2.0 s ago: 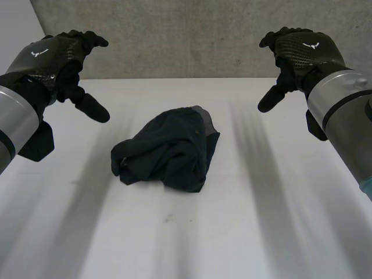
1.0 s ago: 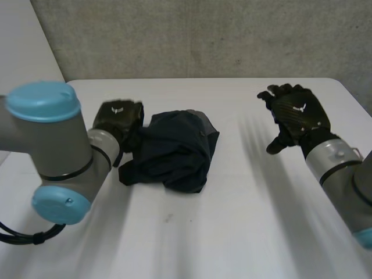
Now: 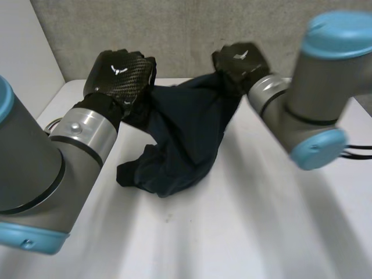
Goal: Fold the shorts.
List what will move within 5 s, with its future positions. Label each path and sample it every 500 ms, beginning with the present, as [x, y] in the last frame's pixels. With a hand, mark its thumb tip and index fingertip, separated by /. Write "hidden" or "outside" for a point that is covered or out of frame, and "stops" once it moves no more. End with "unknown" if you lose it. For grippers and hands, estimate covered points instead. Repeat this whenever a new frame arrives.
dark navy shorts: [181, 133] [200, 179] [210, 193] [211, 193] [207, 183] [206, 183] [209, 186] [206, 98] [194, 121] [190, 145] [189, 149]
left robot hand: [142, 110]/[152, 93] [158, 149]/[172, 123] [139, 175]/[167, 118] [139, 186]/[155, 160] [138, 150]/[147, 139] [133, 142]/[143, 131] [129, 162]/[139, 148] [113, 60]/[123, 45] [123, 129]/[130, 113] [127, 183]/[135, 164] [138, 206]/[147, 182]
right robot hand: [227, 92]/[217, 74] [264, 174]/[250, 147] [277, 153]/[258, 102] [262, 169]/[244, 141] [253, 151]/[237, 126] [253, 161]/[237, 130] [251, 189]/[237, 171] [266, 51]/[253, 31] [250, 128]/[238, 108] [246, 175]/[234, 155] [245, 185]/[233, 164]

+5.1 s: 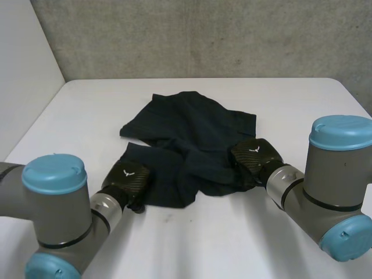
dark navy shorts: [189, 149] [191, 148] [190, 121] [190, 93] [197, 112] [205, 131] [210, 146] [210, 151] [216, 170] [218, 131] [209, 32]
left robot hand: [140, 209]/[149, 184] [139, 192]/[150, 174] [126, 127]/[136, 110] [114, 63]/[121, 45] [120, 102]/[129, 84] [126, 140]/[136, 122] [132, 169]/[143, 150] [133, 177]/[144, 156] [131, 205]/[143, 184] [134, 216]/[146, 195] outside
right robot hand: [245, 185]/[233, 164] [248, 178]/[234, 158] [249, 118]/[237, 98] [251, 58]/[239, 38] [263, 114]/[250, 85] [274, 170]/[261, 132] [280, 212]/[267, 171] [276, 200]/[264, 176] [286, 203]/[271, 183] [287, 211]/[271, 191] outside

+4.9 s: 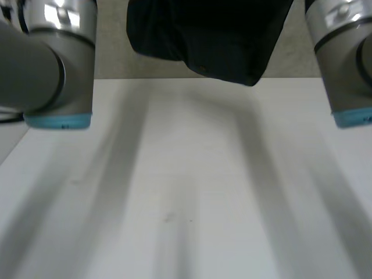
dark navy shorts: [209, 23] [206, 66] [203, 109] [201, 152] [204, 158] [207, 165] [208, 166] [208, 166] [208, 164] [208, 161] [208, 159]
left robot hand: outside outside outside [128, 110]/[135, 95] [126, 150]/[135, 130] [123, 190]/[135, 166] [120, 213]/[134, 184] [116, 231]/[133, 198] [119, 218]/[133, 192] [123, 206]/[136, 183] [123, 197]/[135, 176]
right robot hand: outside outside outside [258, 110]/[249, 96] [261, 153]/[247, 128] [264, 195]/[245, 160] [272, 215]/[254, 179] [282, 229]/[266, 194] [274, 220]/[260, 191] [274, 208]/[260, 184] [275, 205]/[262, 181]

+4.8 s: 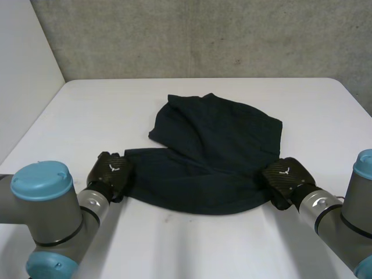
dark navy shorts: [208, 159] [208, 159] [203, 129] [202, 127] [202, 132] [198, 71] [182, 138] [182, 155] [178, 153] [174, 150] [184, 165]
left robot hand: [121, 199]/[133, 177] [125, 195]/[137, 174] [93, 128]/[105, 108] [103, 105]/[113, 87] [123, 93]/[132, 78] outside [94, 151]/[106, 132] [87, 194]/[99, 172] [89, 162]/[99, 142] [91, 130]/[98, 113] [97, 154]/[106, 136]
right robot hand: [276, 205]/[263, 182] [274, 204]/[262, 181] [307, 133]/[295, 114] [302, 116]/[291, 100] [288, 113]/[278, 99] outside [271, 167]/[256, 135] [273, 204]/[252, 160] [258, 203]/[240, 164] [243, 202]/[228, 169] [251, 211]/[235, 184]

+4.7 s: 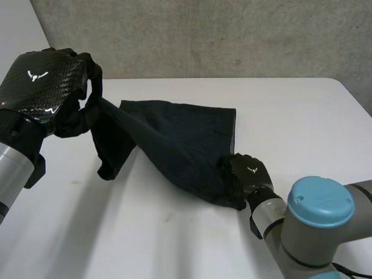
dark navy shorts: [173, 149] [192, 175] [212, 200] [209, 201] [206, 202] [204, 201] [203, 201] [203, 202] [203, 202] [203, 200] [204, 196]
left robot hand: [91, 117]/[98, 101] [100, 179]/[112, 159] [109, 242]/[125, 217] [134, 203]/[149, 182] [158, 165]/[172, 147] [138, 174]/[150, 155] [133, 180]/[145, 161] [124, 193]/[138, 174] [115, 211]/[133, 172] [115, 269]/[137, 228] [119, 261]/[139, 230]
right robot hand: [237, 202]/[223, 171] [260, 218]/[244, 193] [282, 234]/[265, 214] [280, 236]/[261, 215] [277, 238]/[257, 216] [277, 238]/[257, 216] [277, 239]/[257, 217] [277, 239]/[257, 217] [278, 238]/[258, 216] [281, 233]/[262, 211] [286, 218]/[267, 195]

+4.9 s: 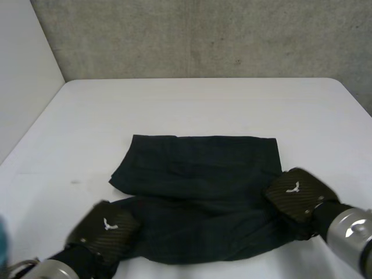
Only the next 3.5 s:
dark navy shorts: [203, 198] [208, 188] [212, 178] [215, 170] [215, 170] [212, 170] [249, 178] [192, 183]
left robot hand: [117, 270]/[137, 239] [128, 225]/[147, 191] [140, 181]/[156, 143] [147, 152]/[162, 112] [136, 184]/[154, 150] [128, 193]/[141, 159] [124, 183]/[138, 131] [123, 154]/[135, 97]
right robot hand: [288, 224]/[269, 203] [281, 192]/[263, 165] [274, 160]/[257, 128] [270, 143]/[254, 107] [282, 191]/[267, 152] [285, 187]/[273, 166] [326, 156]/[312, 139] [169, 221]/[152, 204]

